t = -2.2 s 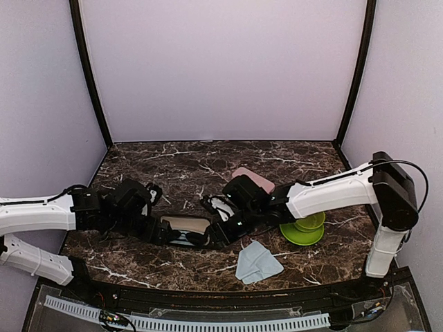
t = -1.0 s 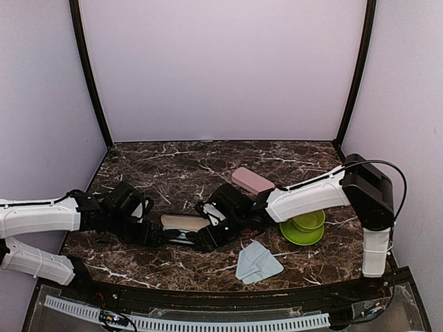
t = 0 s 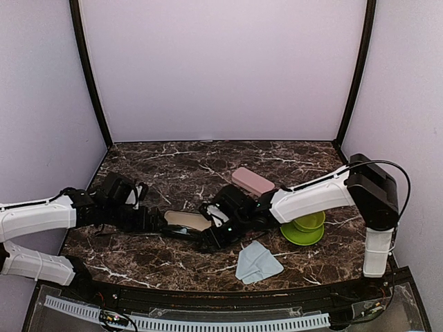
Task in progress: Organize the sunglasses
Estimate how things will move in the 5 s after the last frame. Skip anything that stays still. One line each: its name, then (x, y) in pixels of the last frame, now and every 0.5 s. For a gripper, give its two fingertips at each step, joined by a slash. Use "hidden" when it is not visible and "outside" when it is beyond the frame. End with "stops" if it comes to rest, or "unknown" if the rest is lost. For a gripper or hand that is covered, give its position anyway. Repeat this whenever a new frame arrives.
black glasses case: (186, 227) (186, 226) (186, 226) (186, 226) (186, 227) (186, 229) (185, 232) (184, 234) (183, 236) (183, 238) (182, 240)
dark sunglasses: (184, 232) (185, 232) (185, 232) (185, 232) (185, 232) (184, 234) (183, 235) (182, 237) (181, 237) (181, 240) (179, 244)
folded light blue lining cloth: (184, 232) (184, 232) (184, 232) (184, 232) (184, 233) (184, 236) (183, 238) (182, 240) (181, 241) (181, 244) (180, 247)
robot's left gripper: (146, 225)/(167, 224) (150, 209)/(171, 205) (150, 222)/(170, 228) (151, 229)/(174, 234) (154, 230)/(176, 236) (155, 231)/(177, 237) (156, 234)/(178, 240) (154, 239)/(176, 246) stops
robot's right gripper: (198, 250)/(214, 245) (198, 226)/(217, 219) (193, 204)/(208, 199) (191, 215)/(201, 211) (189, 216)/(198, 213) (187, 219)/(195, 216) (185, 222)/(193, 219) (184, 225)/(190, 222) (182, 227)/(188, 222) (182, 231)/(188, 225) (182, 236)/(186, 230)

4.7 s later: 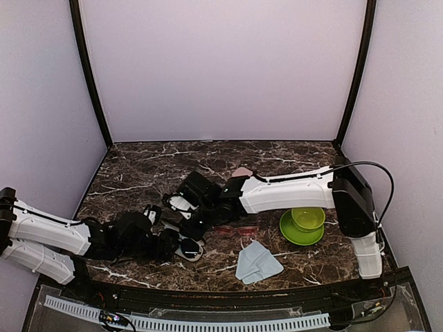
black glasses case: (182, 239) (183, 241) (183, 239) (183, 240) (183, 240) (183, 240) (184, 239) (187, 236) (190, 234) (188, 238) (185, 241)
robot's left gripper: (155, 240)/(179, 246) (153, 242)/(176, 248) (151, 243)/(174, 249) (152, 245)/(175, 251) (152, 245)/(175, 251) (152, 245)/(175, 251) (152, 245)/(175, 250) (154, 241)/(178, 246) (156, 231)/(180, 234) (152, 236)/(173, 239) (150, 247)/(169, 248)
robot's right gripper: (181, 234)/(186, 228) (185, 232)/(189, 227) (187, 227)/(191, 220) (190, 222)/(197, 214) (189, 229)/(195, 223) (192, 236)/(196, 231) (195, 233)/(197, 230) (198, 228)/(200, 225) (201, 228)/(202, 226) stops

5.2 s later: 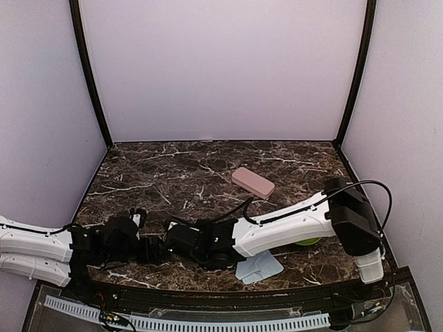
black glasses case: (185, 241) (186, 238) (187, 239) (185, 242) (183, 246) (183, 250) (181, 252) (181, 253) (182, 254) (181, 255) (180, 256)
robot's left gripper: (149, 247)/(168, 246) (147, 249)/(166, 248) (145, 250)/(164, 247) (133, 251)/(153, 248) (130, 249)/(150, 246) (130, 231)/(152, 228) (141, 227)/(162, 224) (156, 243)/(176, 242) (156, 245)/(177, 244) (154, 245)/(176, 244) (147, 234)/(172, 234)
robot's right gripper: (201, 229)/(201, 227) (198, 233)/(199, 231) (197, 237)/(197, 235) (191, 246)/(192, 242) (188, 258)/(190, 249) (183, 264)/(190, 244) (183, 270)/(193, 247) (186, 271)/(197, 248) (186, 272)/(199, 250) (185, 270)/(201, 247) (183, 263)/(202, 240)

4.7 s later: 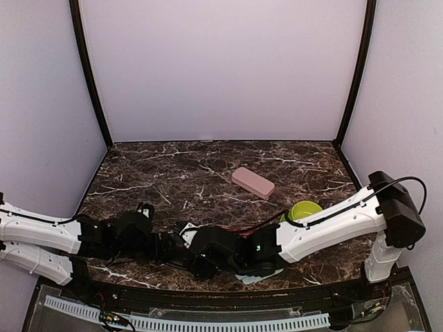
black glasses case: (180, 256) (179, 257) (179, 256) (182, 256) (180, 254) (174, 240) (167, 225) (162, 217) stops
robot's left gripper: (152, 242)/(175, 242) (144, 232)/(169, 232) (146, 236)/(172, 238) (150, 245)/(175, 247) (136, 239)/(162, 238) (123, 217)/(150, 214) (122, 212)/(149, 210) (125, 212)/(152, 210) (130, 210)/(157, 209) (155, 201)/(181, 204) (167, 199)/(191, 204)
robot's right gripper: (184, 261)/(202, 239) (184, 272)/(202, 248) (188, 275)/(200, 256) (189, 273)/(199, 257) (189, 269)/(199, 253) (182, 240)/(191, 225) (170, 228)/(177, 214) (170, 233)/(178, 213) (179, 214)/(192, 194) (234, 189)/(257, 177) (255, 190)/(277, 179)

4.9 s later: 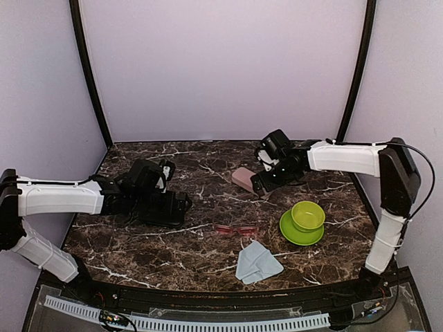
pink glasses case: (253, 183) (253, 183) (253, 180) (240, 176) (225, 172) (214, 168) (209, 168) stops
robot's left gripper: (166, 199)/(191, 203) (168, 199)/(192, 203) (168, 199)/(193, 203) (177, 194)/(199, 196) (197, 183)/(211, 183) (202, 180)/(212, 177) (204, 176)/(210, 174) (206, 176)/(209, 175) stops
robot's right gripper: (255, 189)/(278, 179) (253, 192)/(273, 180) (255, 191)/(269, 182) (252, 171)/(266, 164) (233, 178)/(245, 175) (221, 176)/(230, 177) (218, 177)/(226, 178) (217, 179)/(224, 180) (215, 180)/(222, 181) stops

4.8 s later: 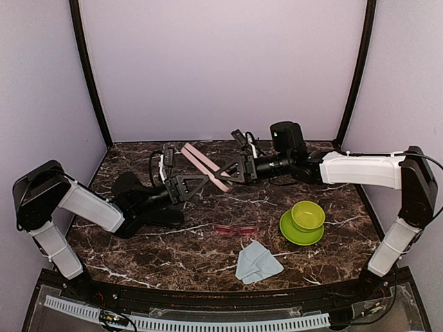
pink glasses case: (206, 167) (204, 171) (203, 174) (203, 176) (204, 178) (203, 183) (201, 189) (202, 190) stops
robot's left gripper: (207, 178)/(207, 178) (206, 178)/(207, 176) (206, 178)/(206, 176) (207, 180)/(205, 178) (206, 182)/(203, 182) (206, 186)/(204, 186) (203, 191)/(202, 190) (204, 192)/(203, 193) (205, 193)/(208, 193) stops
robot's right gripper: (215, 177)/(222, 179) (213, 178)/(218, 182) (215, 184)/(219, 188) (215, 183)/(219, 188) (218, 181)/(221, 188) (219, 183)/(222, 189) (224, 178)/(232, 185) (226, 175)/(238, 180) (216, 197)/(229, 189) (217, 199)/(231, 189) (216, 200)/(230, 190)

